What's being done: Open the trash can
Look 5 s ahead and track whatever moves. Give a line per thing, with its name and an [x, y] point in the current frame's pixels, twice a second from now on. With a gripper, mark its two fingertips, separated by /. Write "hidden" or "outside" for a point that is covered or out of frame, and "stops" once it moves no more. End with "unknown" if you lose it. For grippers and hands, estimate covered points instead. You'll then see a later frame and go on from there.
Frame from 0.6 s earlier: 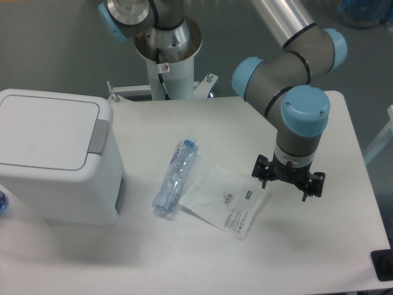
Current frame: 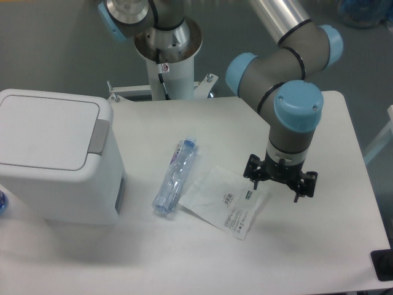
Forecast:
white trash can lid: [47, 132] [47, 132] [47, 132] [47, 132] [47, 132] [47, 132] [45, 131] [28, 124] [11, 116] [5, 114] [5, 114]
gripper: [298, 199]/[260, 187] [268, 190]/[229, 186] [242, 180]/[201, 175] [178, 147]/[134, 134] [153, 126]/[108, 111] [146, 149]/[102, 134] [144, 154]/[101, 140] [144, 152]/[101, 139] [143, 153]/[101, 140] [155, 153]/[109, 140] [245, 161]/[202, 150]

